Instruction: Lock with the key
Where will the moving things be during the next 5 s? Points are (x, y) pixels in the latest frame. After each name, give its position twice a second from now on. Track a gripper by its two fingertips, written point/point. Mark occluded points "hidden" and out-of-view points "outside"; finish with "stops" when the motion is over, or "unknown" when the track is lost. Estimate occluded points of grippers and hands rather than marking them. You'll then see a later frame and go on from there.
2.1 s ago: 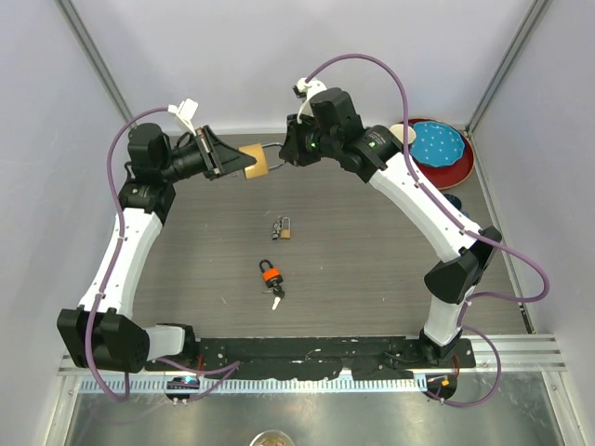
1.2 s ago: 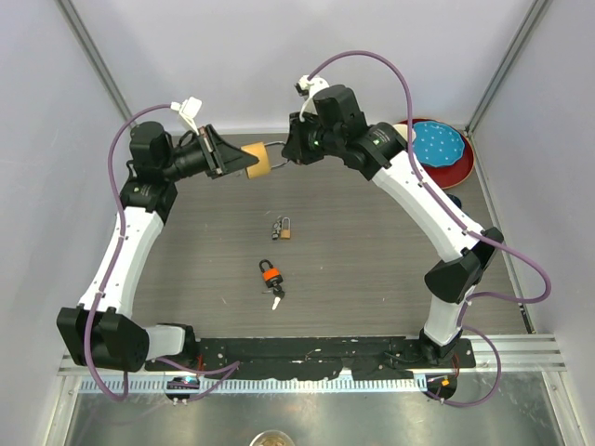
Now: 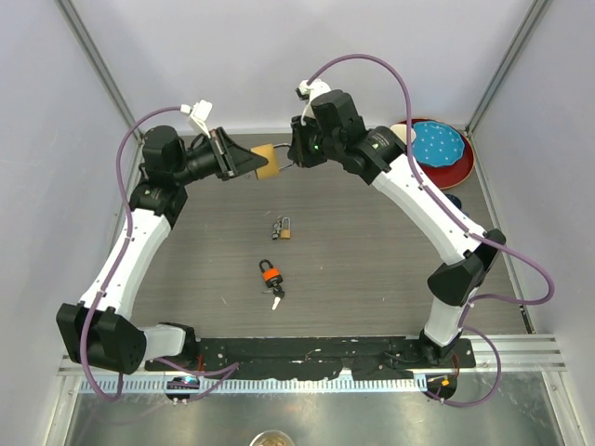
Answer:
large brass padlock: (272, 160) (281, 157) (293, 157) (300, 160) (297, 164) (293, 161) (288, 157) (285, 157) (281, 155) (277, 156) (276, 158)
small silver key: hidden hidden hidden (280, 179) (277, 184) (273, 181) (269, 176) (265, 175) (260, 172) (256, 172) (253, 176)
robot's left gripper: (266, 161)/(269, 160) (274, 159)/(276, 158) (290, 161)/(293, 160) (301, 165)/(303, 164) (296, 172)/(298, 170) (293, 169)/(295, 168) (290, 162)/(291, 160) (286, 161)/(287, 160) (284, 159)/(285, 157) (281, 157)/(282, 155) (278, 162)/(279, 160)
robot's right gripper: (288, 156)/(291, 155) (293, 153)/(296, 152) (305, 151)/(309, 150) (306, 148)/(311, 146) (301, 154)/(306, 152) (298, 153)/(302, 152) (293, 145)/(298, 143) (289, 147)/(294, 145) (284, 146)/(288, 145) (282, 147)/(287, 145) (277, 150)/(289, 148)

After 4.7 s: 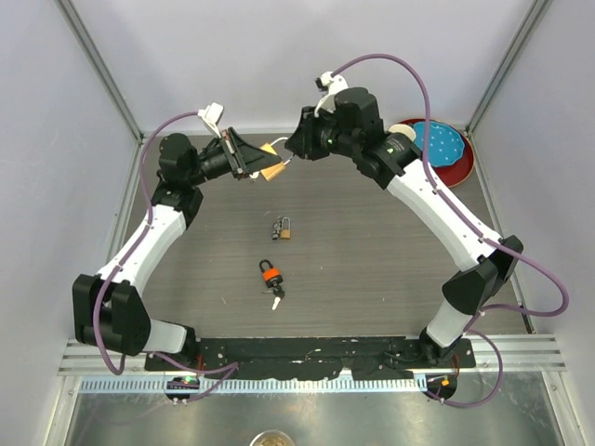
large brass padlock: (276, 158) (275, 159) (268, 138) (266, 131) (265, 127) (265, 128) (264, 131) (269, 131) (271, 132) (272, 132) (276, 133)
small silver key: (254, 175) (253, 177) (248, 160) (245, 154) (244, 151) (244, 151) (248, 154) (259, 158) (264, 160) (267, 163) (266, 177)
robot's left gripper: (280, 159)/(281, 158) (276, 159)/(277, 157) (270, 137)/(270, 135) (268, 130)/(268, 128) (266, 126)/(266, 124) (266, 124)/(266, 123) (263, 125)/(262, 122) (249, 140)/(250, 137) (264, 163)/(265, 162) (273, 168)/(273, 168) (271, 187)/(271, 187)
robot's right gripper: (284, 147)/(288, 146) (272, 151)/(292, 150) (278, 132)/(287, 137) (282, 120)/(291, 125) (274, 110)/(283, 114) (267, 98)/(269, 101) (262, 98)/(262, 99) (264, 104)/(265, 104) (265, 106)/(266, 106) (266, 106)/(267, 107) (270, 100)/(270, 101)

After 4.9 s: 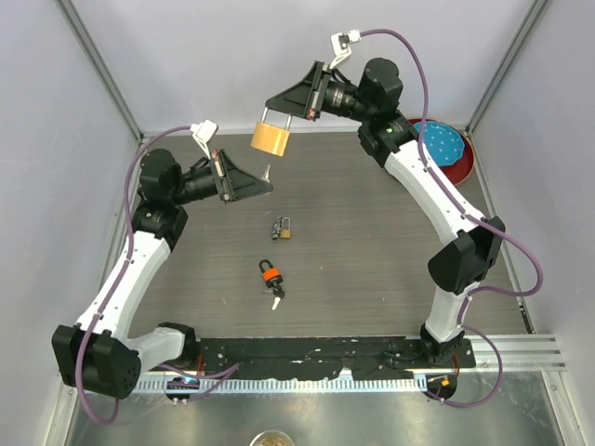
large brass padlock: (273, 129) (296, 168) (313, 213) (314, 231) stops
small silver key: (266, 175) (265, 193) (272, 193) (291, 209) (295, 217) (296, 230) (296, 233) (296, 233) hidden hidden (296, 233)
robot's left gripper: (271, 185)/(271, 185) (268, 202)/(269, 202) (274, 204)/(274, 204) (294, 221)/(294, 221) (296, 224)/(297, 224) (300, 232)/(302, 231) (290, 223)/(305, 214) (269, 231)/(287, 225) (262, 283)/(277, 275) (261, 283)/(279, 275) (270, 268)/(289, 264)
robot's right gripper: (269, 102)/(269, 102) (290, 141)/(291, 142) (306, 195)/(307, 195) (308, 218)/(309, 218) (308, 217)/(312, 218) (312, 202)/(326, 204) (314, 187)/(332, 189) (292, 214)/(310, 212) (274, 260)/(283, 259) (290, 254)/(299, 253) (307, 229)/(317, 230)

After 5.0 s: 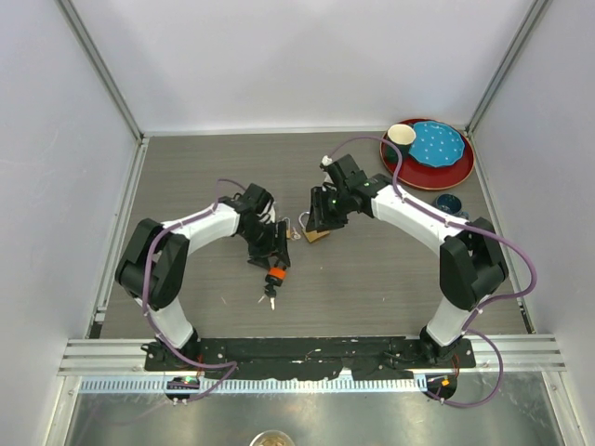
orange and black padlock: (277, 271) (276, 271) (276, 271) (275, 268) (280, 249) (285, 231) (288, 223) (284, 199) (292, 163) (300, 147) (303, 150)
bunch of black-headed keys: (269, 295) (269, 295) (268, 294) (267, 291) (270, 275) (273, 259) (278, 250) (270, 225) (270, 182) (277, 174) (277, 179)
robot's left gripper: (271, 268)/(289, 264) (261, 272)/(283, 275) (266, 275)/(286, 279) (268, 273)/(282, 277) (279, 236)/(292, 240) (280, 236)/(293, 241) (282, 229)/(296, 233) (278, 189)/(296, 191) (282, 143)/(296, 147) (293, 144)/(300, 147) (299, 148)/(302, 148)
robot's right gripper: (308, 230)/(318, 230) (311, 234)/(322, 234) (313, 234)/(323, 235) (309, 231)/(326, 231) (292, 214)/(308, 214) (287, 210)/(295, 210) (290, 211)/(290, 211) (290, 192)/(290, 192) (305, 146)/(305, 147) (313, 132)/(313, 133) (312, 134)/(313, 137)

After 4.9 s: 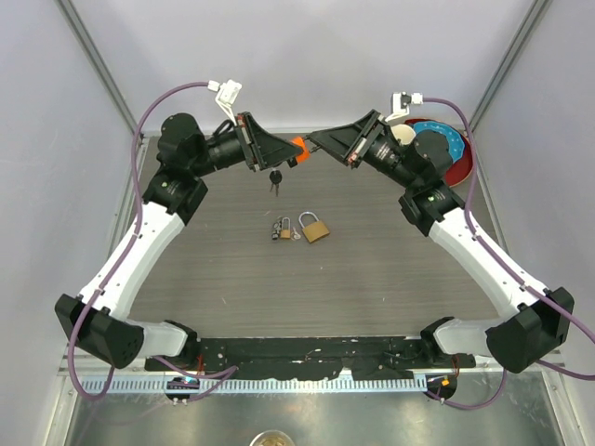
orange and black padlock: (302, 150) (309, 158) (310, 163) (312, 162) (313, 159) (310, 156) (308, 153) (297, 158) (293, 161) (288, 150) (286, 147)
bunch of black-headed keys: (277, 178) (278, 182) (278, 182) (280, 182) (281, 178) (280, 176) (278, 174) (270, 184) (269, 188) (270, 184) (271, 184)
robot's left gripper: (299, 147)/(302, 148) (302, 156)/(304, 156) (304, 161)/(306, 160) (306, 160)/(307, 159) (309, 155)/(309, 154) (308, 154)/(307, 153) (307, 152)/(307, 151) (303, 159)/(304, 160) (305, 174)/(305, 174) (303, 158)/(305, 157) (302, 154)/(304, 154)
robot's right gripper: (312, 134)/(313, 136) (323, 138)/(328, 143) (321, 150)/(322, 150) (326, 151)/(326, 151) (326, 148)/(326, 148) (317, 148)/(317, 148) (311, 144)/(311, 144) (299, 142)/(300, 142) (298, 150)/(298, 150) (290, 142)/(293, 143) (288, 137)/(288, 137)

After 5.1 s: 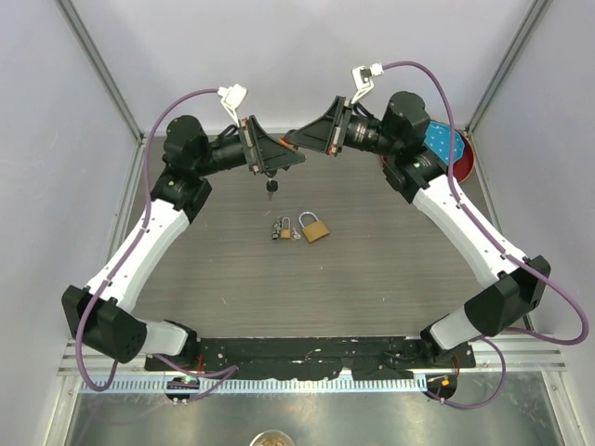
orange and black padlock: (286, 147) (298, 153) (297, 155) (297, 155) (299, 152) (287, 190) (269, 224) (264, 222) (263, 228) stops
bunch of black-headed keys: (271, 184) (289, 181) (288, 185) (287, 199) (279, 237) (265, 230) (246, 237) (245, 239) (245, 234) (247, 228) (249, 221)
robot's left gripper: (301, 155)/(304, 155) (278, 176)/(282, 176) (289, 184)/(292, 183) (296, 200)/(296, 200) (288, 239)/(288, 239) (273, 229)/(274, 229) (246, 235)/(247, 234) (247, 239)/(248, 238) (247, 232)/(249, 231) (251, 222)/(254, 220) (246, 221)/(261, 212)
robot's right gripper: (288, 137)/(288, 138) (300, 141)/(301, 142) (300, 141)/(300, 141) (298, 144)/(299, 144) (302, 137)/(303, 137) (293, 176)/(294, 176) (265, 219)/(266, 219) (260, 216)/(261, 216) (259, 222)/(265, 222) (256, 218)/(270, 217) (250, 195)/(264, 193)

